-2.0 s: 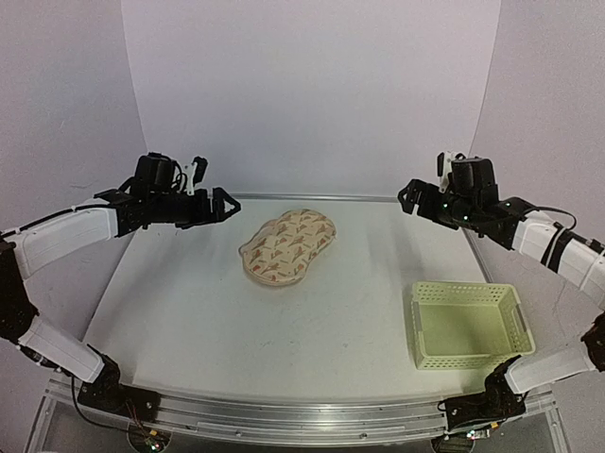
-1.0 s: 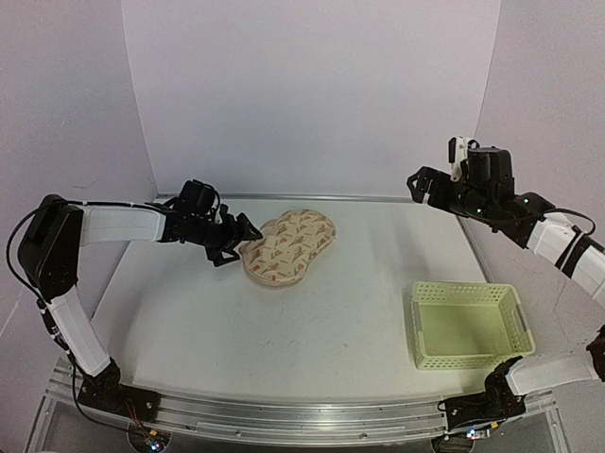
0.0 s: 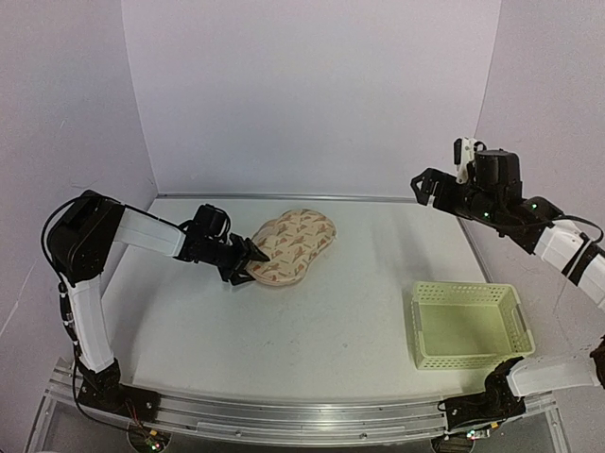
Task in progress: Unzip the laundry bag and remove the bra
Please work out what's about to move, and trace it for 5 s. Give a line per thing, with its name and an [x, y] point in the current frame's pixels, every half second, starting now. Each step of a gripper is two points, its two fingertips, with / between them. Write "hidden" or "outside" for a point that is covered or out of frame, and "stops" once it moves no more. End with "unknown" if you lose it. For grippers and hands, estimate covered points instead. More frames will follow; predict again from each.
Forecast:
beige patterned laundry bag: [287, 247] [293, 245] [302, 259] [304, 282] [304, 296] [303, 296] [300, 291] [295, 274] [282, 264] [274, 259] [273, 258]
robot's left gripper: [256, 277]/[269, 260] [263, 272]/[266, 268] [265, 280]/[266, 279] [256, 299]/[257, 299] [251, 306]/[252, 305] [251, 301]/[252, 301] [233, 277]/[250, 271] [212, 246]/[234, 234] [225, 268]/[243, 248] [247, 280]/[261, 257] [262, 292]/[274, 269]
robot's right gripper: [413, 181]/[446, 193] [406, 187]/[439, 197] [373, 218]/[402, 219] [350, 251]/[379, 249] [340, 271]/[365, 269] [346, 276]/[350, 276] [351, 279]/[352, 279] [346, 270]/[347, 271] [324, 261]/[325, 261] [315, 256]/[315, 257] [314, 256]/[314, 256]

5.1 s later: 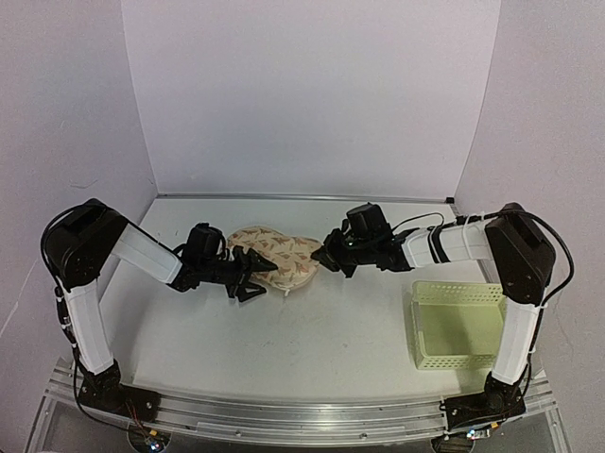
beige patterned laundry bag: [272, 258] [275, 260] [279, 256] [281, 248] [281, 243] [280, 243] [279, 243] [279, 243] [280, 243] [285, 244] [293, 248]
robot's left gripper: [265, 289]/[276, 267] [271, 282]/[274, 274] [273, 276]/[274, 274] [271, 256]/[272, 254] [267, 246]/[267, 244] [265, 251]/[265, 249] [264, 252]/[265, 250] [264, 252]/[265, 250] [264, 252]/[265, 250] [270, 252]/[270, 250] [275, 256]/[276, 254]
robot's right gripper: [313, 256]/[314, 257] [316, 267]/[316, 268] [317, 265]/[320, 268] [312, 243]/[327, 253] [286, 252]/[307, 256] [277, 268]/[298, 269] [273, 268]/[291, 269] [279, 269]/[287, 270] [284, 270]/[284, 270] [294, 272]/[294, 272] [311, 274]/[311, 274]

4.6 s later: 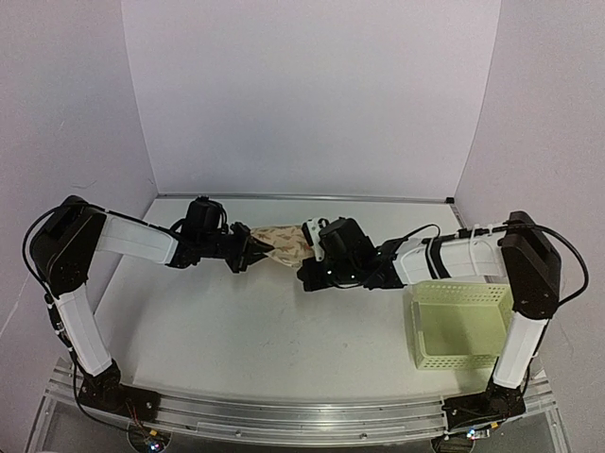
beige patterned laundry bag: [286, 244] [295, 249] [306, 253] [313, 261] [318, 269] [306, 259] stops
robot's left gripper: [271, 251]/[272, 248] [277, 257]/[278, 255] [286, 256]/[287, 255] [298, 260]/[299, 259] [283, 262]/[292, 254] [254, 256]/[270, 243] [244, 276]/[261, 259] [249, 280]/[263, 260] [256, 283]/[268, 264] [264, 273]/[266, 270] [267, 271]/[268, 270]
robot's right gripper: [301, 274]/[301, 274] [317, 272]/[317, 272] [346, 271]/[346, 271] [356, 289]/[356, 289] [338, 312]/[339, 312] [310, 300]/[310, 300] [282, 288]/[282, 288] [270, 285]/[270, 285] [269, 287]/[269, 287] [272, 295]/[272, 295] [292, 301]/[292, 301]

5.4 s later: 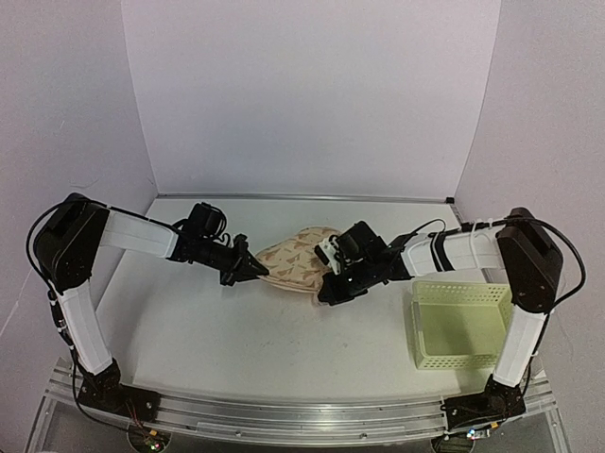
beige patterned laundry bag: [304, 260] [303, 261] [301, 269] [299, 276] [297, 273] [297, 270] [297, 271] [299, 272] [303, 275] [302, 274] [296, 269]
robot's left gripper: [265, 273]/[266, 272] [264, 270]/[265, 269] [261, 258]/[262, 257] [244, 259]/[258, 246] [227, 257]/[246, 243] [235, 275]/[254, 257] [244, 282]/[260, 261] [251, 278]/[259, 267] [257, 275]/[258, 274] [258, 273]/[259, 272] [248, 264]/[249, 263]
robot's right gripper: [322, 297]/[322, 297] [329, 291]/[329, 291] [309, 302]/[309, 302] [288, 297]/[288, 297] [268, 286]/[268, 286] [265, 283]/[265, 283] [268, 288]/[268, 288] [269, 284]/[269, 284] [275, 291]/[275, 291] [298, 295]/[298, 295] [316, 292]/[317, 292]

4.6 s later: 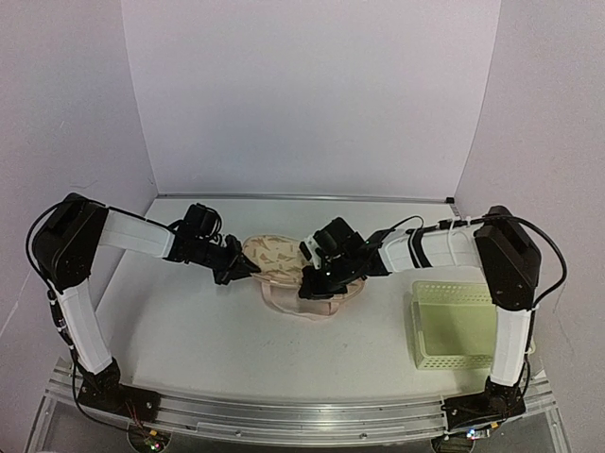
beige patterned laundry bag: [302, 274] [294, 268] [287, 262] [285, 271] [278, 271] [270, 259] [267, 252] [266, 250] [266, 250] [270, 252] [279, 257]
robot's left gripper: [258, 271]/[258, 270] [243, 261]/[243, 260] [236, 258]/[237, 257] [244, 249]/[247, 247] [229, 245]/[244, 233] [231, 247]/[249, 234] [244, 279]/[263, 265] [249, 293]/[268, 271] [257, 287]/[269, 271] [264, 279]/[265, 278] [265, 276]/[265, 275]
robot's right gripper: [302, 294]/[303, 294] [323, 293]/[323, 293] [341, 300]/[341, 300] [328, 314]/[328, 314] [313, 315]/[313, 315] [283, 302]/[283, 302] [270, 295]/[270, 295] [268, 293]/[269, 293] [268, 295]/[268, 295] [272, 301]/[272, 301] [300, 311]/[300, 311]

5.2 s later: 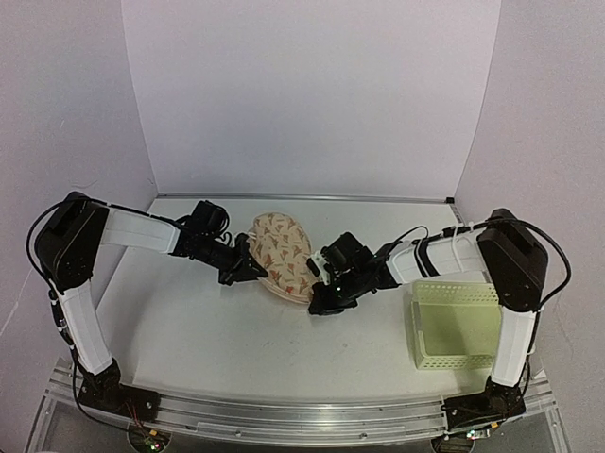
beige patterned laundry bag: [283, 259] [289, 259] [305, 263] [301, 261] [294, 258] [292, 257] [291, 258] [292, 259] [299, 261] stops
robot's left gripper: [265, 276]/[266, 275] [268, 272]/[269, 271] [274, 270]/[276, 269] [244, 267]/[259, 257] [229, 274]/[249, 260] [238, 289]/[255, 266] [249, 291]/[265, 267] [258, 285]/[262, 279] [262, 283]/[263, 281] stops
robot's right gripper: [312, 310]/[312, 310] [333, 300]/[333, 300] [322, 317]/[322, 317] [293, 307]/[293, 307] [276, 303]/[276, 303] [273, 300]/[273, 300] [270, 297]/[271, 297] [271, 300]/[271, 300] [284, 307]/[284, 307] [296, 301]/[297, 301] [297, 299]/[300, 298]

